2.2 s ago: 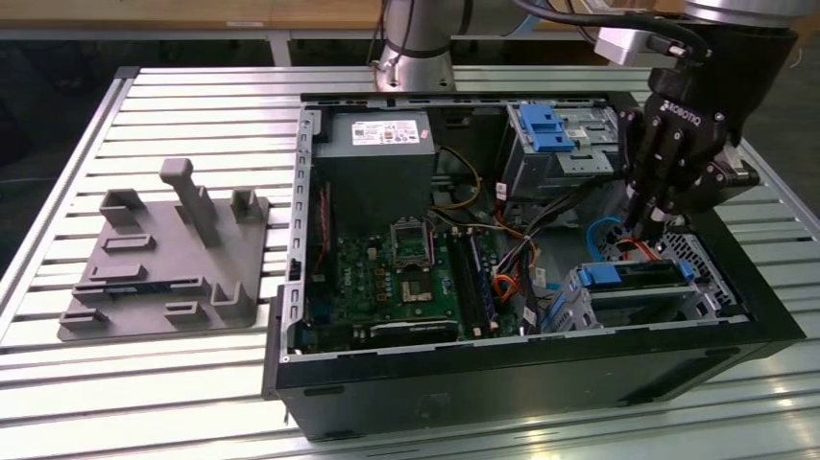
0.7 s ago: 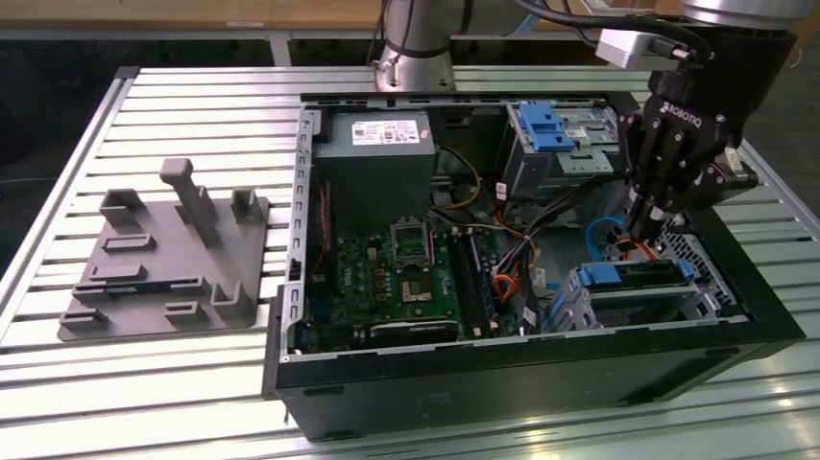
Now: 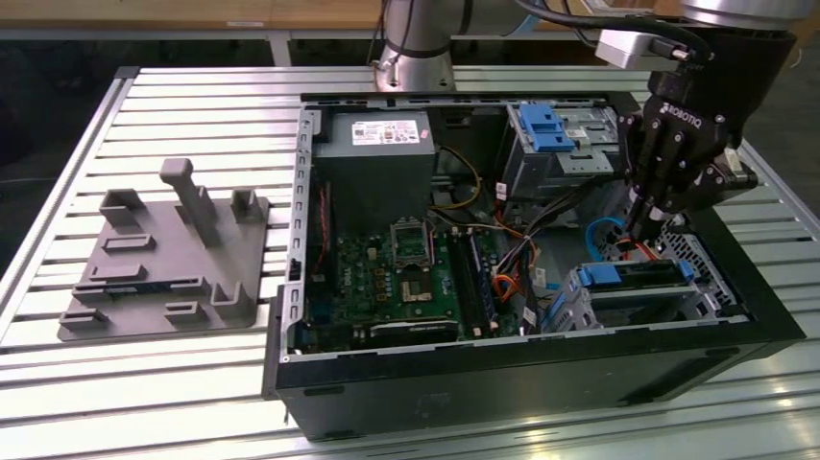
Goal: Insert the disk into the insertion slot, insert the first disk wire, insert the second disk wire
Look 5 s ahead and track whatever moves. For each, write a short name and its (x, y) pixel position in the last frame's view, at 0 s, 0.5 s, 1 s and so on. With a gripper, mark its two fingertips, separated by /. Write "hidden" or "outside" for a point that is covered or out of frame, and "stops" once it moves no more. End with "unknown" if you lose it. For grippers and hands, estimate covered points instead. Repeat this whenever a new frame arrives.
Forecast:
gripper: (634, 235)/(638, 239) (633, 235)/(638, 239) (632, 234)/(636, 238) (630, 234)/(634, 238) (628, 235)/(632, 239) (624, 232)/(628, 236) (620, 227)/(623, 231) (627, 226)/(630, 231) (637, 228)/(640, 232) (638, 232)/(641, 236) (639, 235)/(642, 240)

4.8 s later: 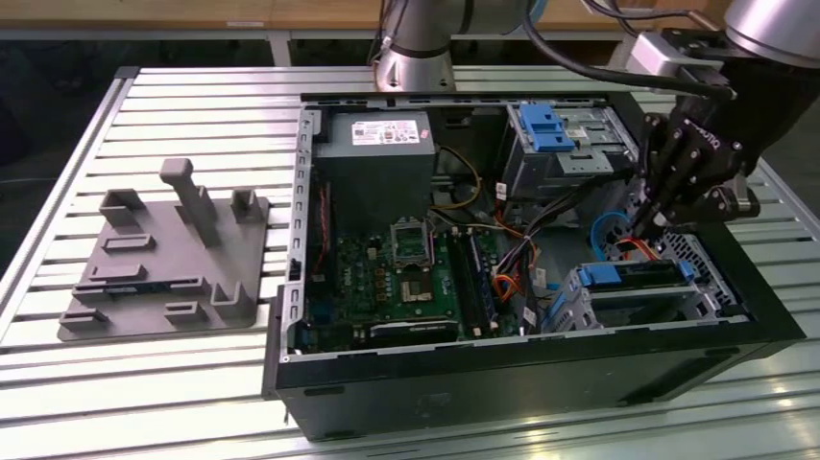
gripper: (638, 233)/(641, 238) (639, 239)/(642, 244) (639, 243)/(642, 249) (639, 245)/(642, 250) (639, 245)/(642, 250) (639, 247)/(642, 252) (641, 249)/(643, 255) (641, 252)/(644, 257) stops

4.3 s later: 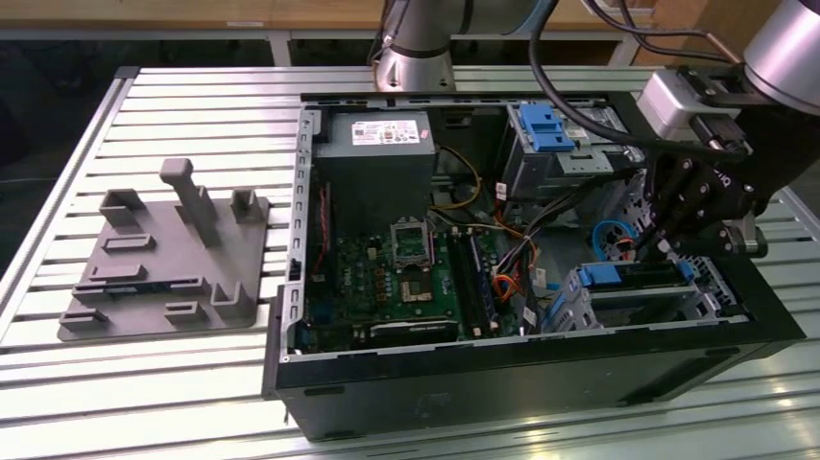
gripper: (642, 255)/(645, 261) (642, 256)/(645, 261) (642, 257)/(645, 262) (643, 258)/(645, 263) (643, 260)/(645, 266) (642, 262)/(645, 267) (642, 263)/(644, 269) (641, 265)/(644, 270) (641, 267)/(644, 272) stops

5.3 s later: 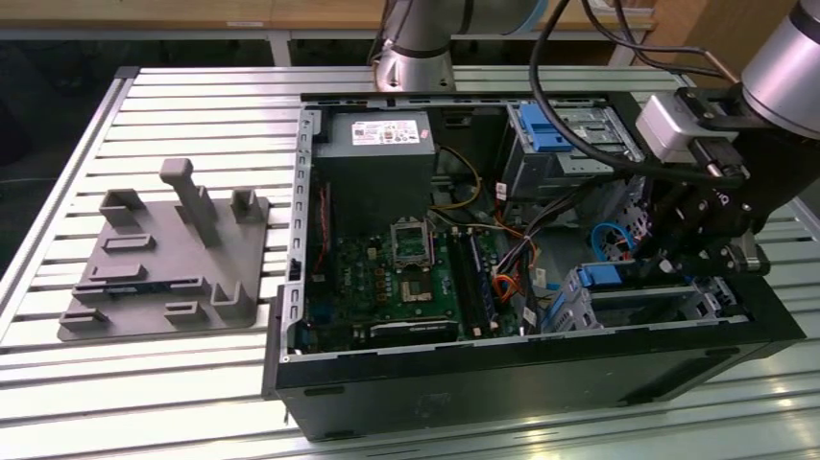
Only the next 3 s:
gripper: (639, 264)/(647, 279) (647, 250)/(657, 269) (659, 233)/(669, 252) (667, 210)/(679, 228) (670, 202)/(679, 215) (673, 207)/(674, 207) (673, 207)/(673, 207)

